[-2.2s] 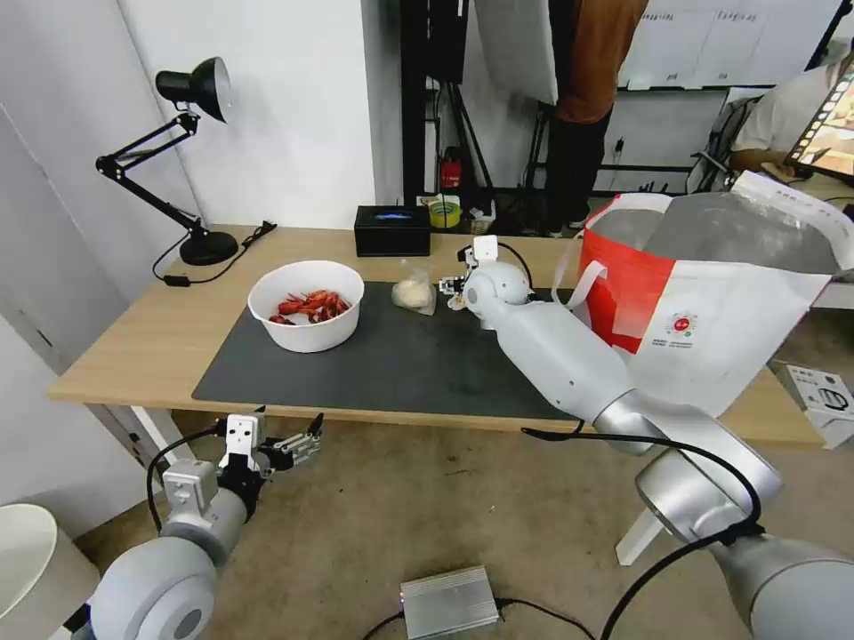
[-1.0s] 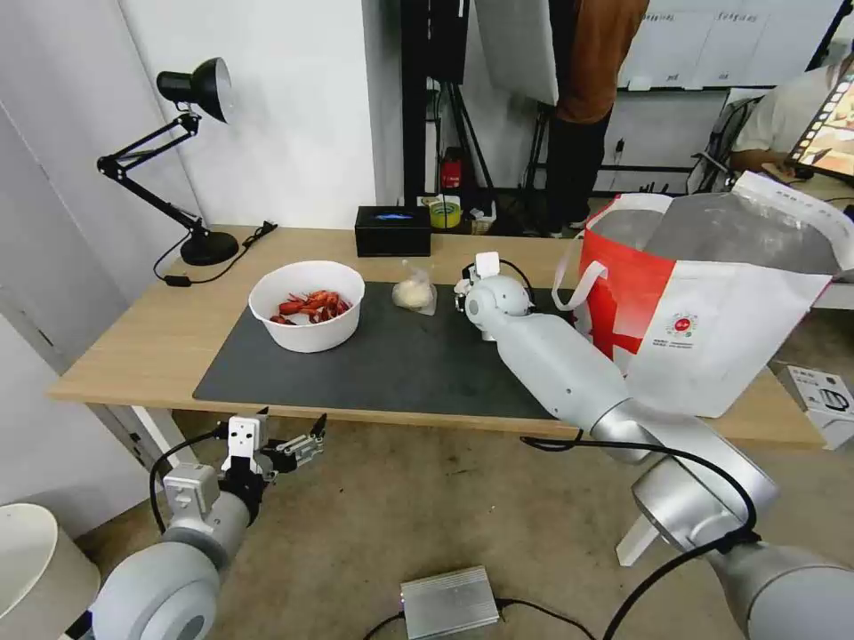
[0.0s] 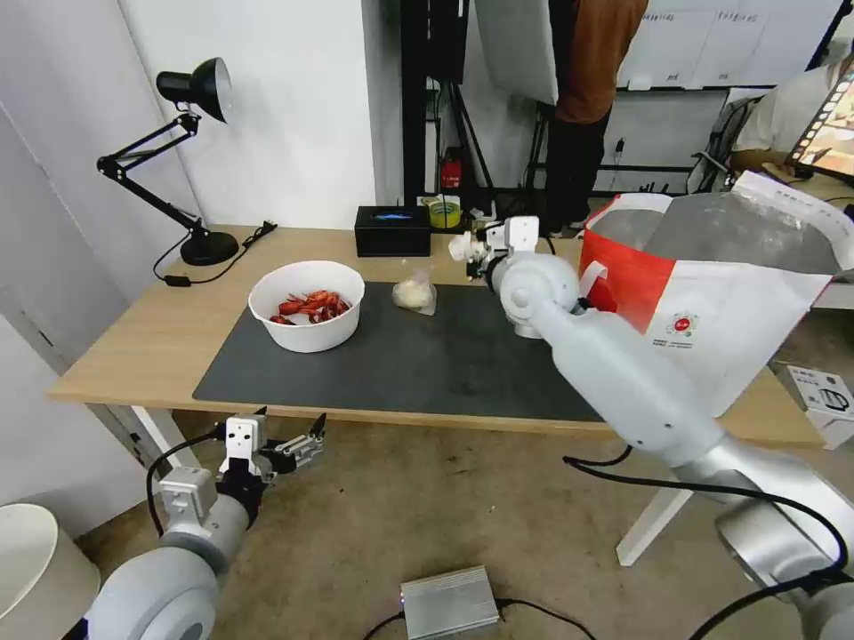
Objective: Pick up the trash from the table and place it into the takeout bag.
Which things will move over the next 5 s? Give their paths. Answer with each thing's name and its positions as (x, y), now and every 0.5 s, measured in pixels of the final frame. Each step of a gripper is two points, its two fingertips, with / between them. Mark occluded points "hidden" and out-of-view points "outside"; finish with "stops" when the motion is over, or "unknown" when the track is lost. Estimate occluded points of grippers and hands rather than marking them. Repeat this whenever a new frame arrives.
crumpled white tissue: (467, 248) (527, 200) (626, 185) (686, 202) (691, 213) hidden hidden hidden hidden hidden hidden
robot's left gripper: (263, 411)/(325, 416) (262, 411)/(325, 416) (265, 411)/(328, 417) (271, 409)/(333, 416) (271, 409)/(334, 415) (272, 408)/(335, 414) (272, 408)/(335, 414) (266, 404)/(330, 409) (257, 399)/(322, 403) stops
robot's right gripper: (477, 261)/(476, 261) (524, 211)/(523, 211) (649, 187)/(649, 187) (706, 223)/(705, 223) (703, 236)/(695, 235) (723, 243)/(678, 237) (692, 208)/(627, 199) (644, 223)/(579, 227) (611, 309)/(549, 322) (633, 376)/(570, 387) (645, 410)/(579, 416)

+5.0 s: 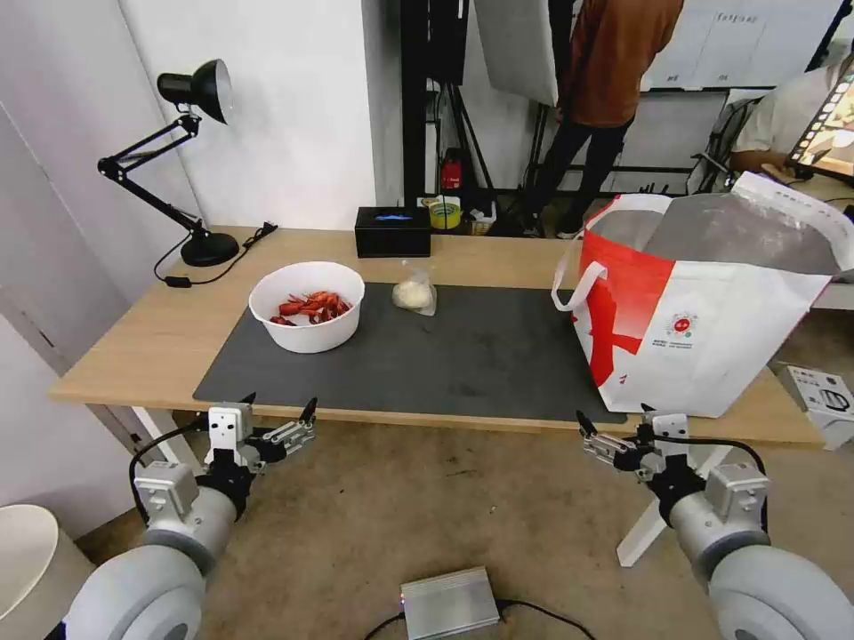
robot's left gripper: (252, 397)/(316, 400) (252, 400)/(316, 403) (249, 403)/(313, 407) (249, 409)/(314, 414) (251, 408)/(316, 412) (245, 411)/(310, 413) (245, 412)/(309, 414) (245, 413)/(309, 415) (248, 414)/(312, 416) stops
robot's right gripper: (645, 410)/(579, 416) (645, 427)/(579, 431) (646, 434)/(580, 438) (607, 416)/(547, 422) (555, 336)/(503, 348) (502, 280)/(455, 290) (457, 262)/(413, 273) (443, 256)/(400, 267) (442, 269)/(402, 281) (439, 273)/(399, 286) (439, 279)/(400, 293)

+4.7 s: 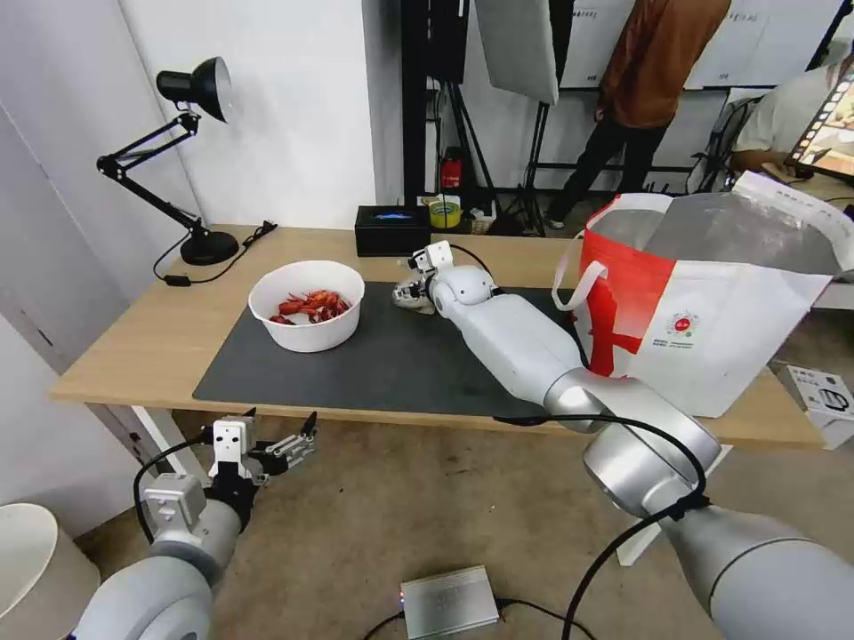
bun in clear plastic bag: (415, 292) (415, 290) (416, 288) (425, 286) (446, 284) (466, 281) (509, 270) (585, 242) (659, 206) (702, 197) (715, 204)
robot's right gripper: (439, 276)/(400, 289) (440, 284)/(401, 297) (436, 288)/(404, 299) (425, 288)/(412, 292) (439, 276)/(436, 277) (451, 283)/(448, 284) (512, 292)/(508, 293) (588, 252)/(584, 254) (659, 216)/(654, 217) (704, 204)/(699, 205) (708, 226)/(701, 226)

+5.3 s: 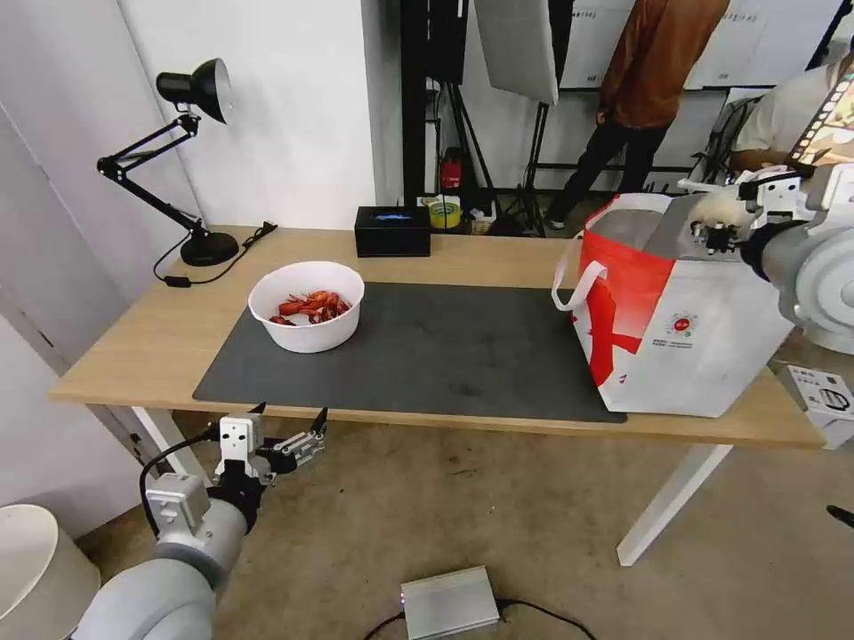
robot's left gripper: (262, 407)/(326, 410) (262, 406)/(326, 410) (261, 405)/(326, 408) (254, 405)/(319, 407) (242, 407)/(308, 406) (232, 414)/(299, 411) (229, 417)/(297, 414) (224, 398)/(290, 392) (215, 351)/(269, 327) (210, 332)/(261, 303) (227, 329)/(276, 303)
robot's right gripper: (730, 225)/(696, 225) (752, 234)/(677, 234) (717, 168)/(644, 164) (623, 233)/(555, 246) (605, 354)/(541, 370) (636, 406)/(569, 414) (629, 420)/(563, 428) stops

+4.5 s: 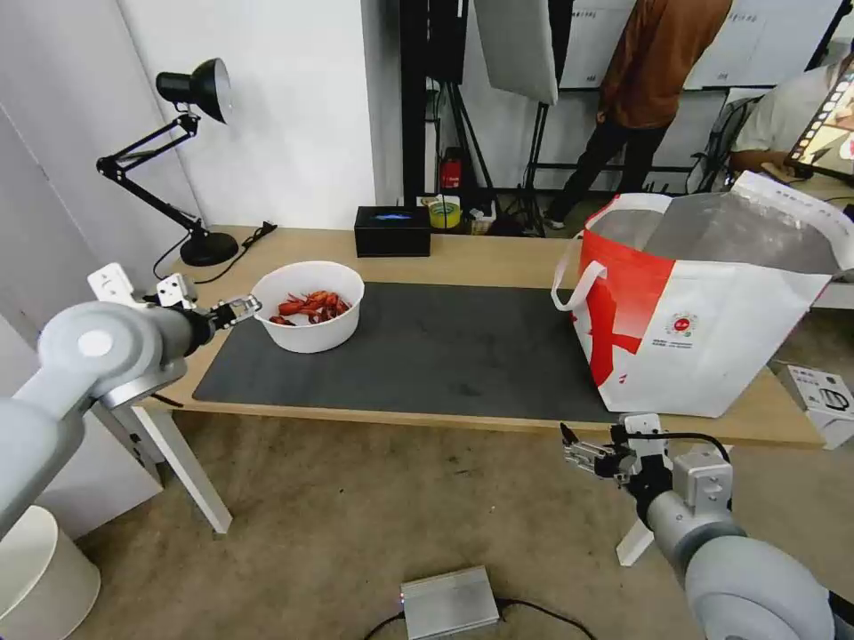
white bowl of crayfish: (306, 305) (306, 305) (306, 305) (306, 305) (308, 304) (314, 302) (319, 300) (337, 295) (374, 286) (415, 275) (455, 271)
robot's left gripper: (210, 332)/(261, 303) (227, 329)/(276, 303) (235, 326)/(282, 300) (242, 328)/(288, 303) (251, 323)/(282, 307) (267, 313)/(272, 310) (265, 310)/(266, 310) (270, 302)/(270, 302) (290, 292)/(290, 292) (357, 268)/(358, 267) (398, 260)/(398, 260)

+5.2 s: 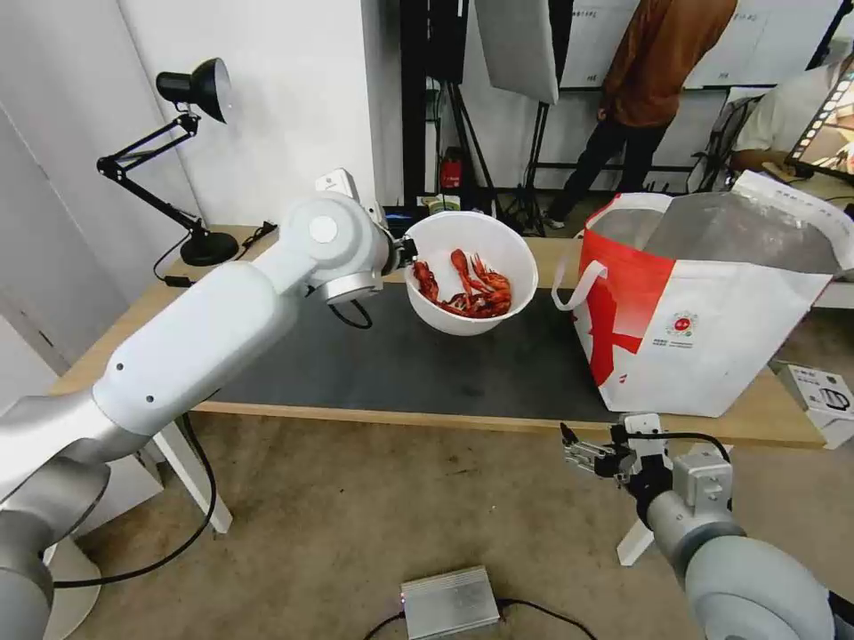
white bowl of crayfish: (470, 272) (484, 259) (507, 220) (533, 179) (568, 157) (627, 156) (664, 161) (654, 180) (663, 192) (668, 196) (659, 217)
robot's left gripper: (405, 262)/(406, 262) (420, 250)/(420, 250) (424, 211)/(425, 211) (460, 156)/(461, 156) (494, 137)/(494, 137) (550, 136)/(550, 136) (585, 141)/(585, 141) (582, 161)/(583, 161) (593, 172)/(593, 172) (600, 178)/(600, 178) (600, 179)/(613, 177)

